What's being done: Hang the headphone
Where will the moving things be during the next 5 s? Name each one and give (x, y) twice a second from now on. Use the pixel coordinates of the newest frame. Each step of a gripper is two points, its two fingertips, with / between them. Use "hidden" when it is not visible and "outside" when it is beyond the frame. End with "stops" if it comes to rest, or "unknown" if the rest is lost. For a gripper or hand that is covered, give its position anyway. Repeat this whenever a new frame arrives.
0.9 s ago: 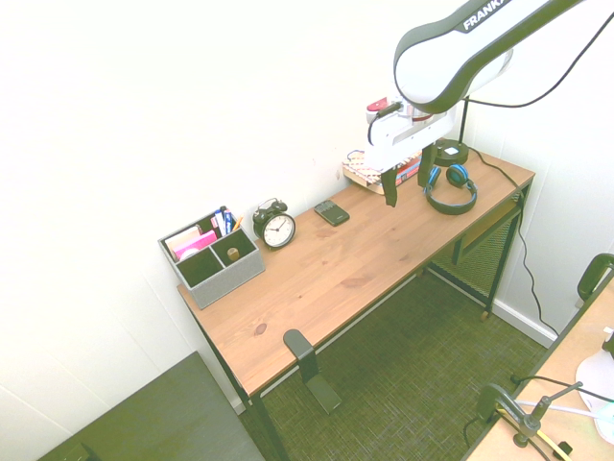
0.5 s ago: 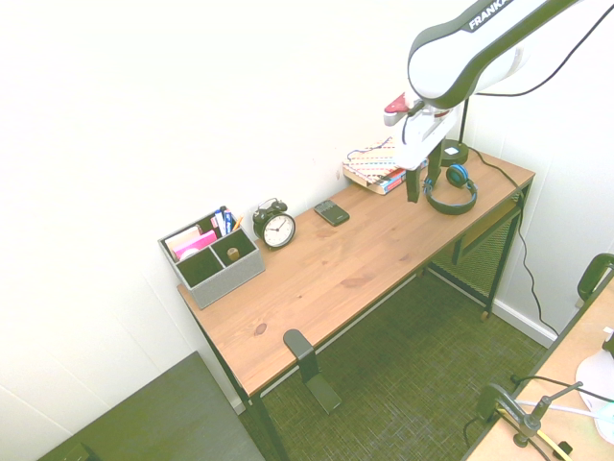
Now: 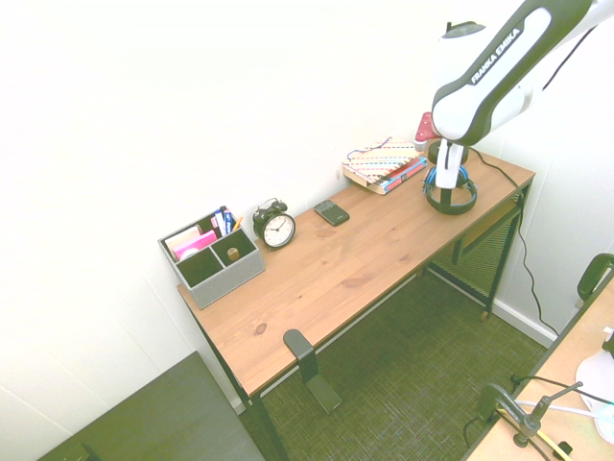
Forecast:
black and blue headphones: (450, 189) (450, 189) (450, 189) (450, 189) (452, 180) (455, 170) (451, 174) (405, 272) (376, 356) (360, 394) (347, 411)
robot gripper: (445, 210)/(446, 190) (453, 220)/(454, 199) (441, 217)/(451, 197) (445, 213)/(451, 200) (439, 201)/(445, 191) (433, 189)/(440, 182) (420, 193)/(427, 188) (363, 296)/(371, 291) (331, 369)/(340, 365) (318, 400)/(326, 395) (308, 404)/(327, 395)

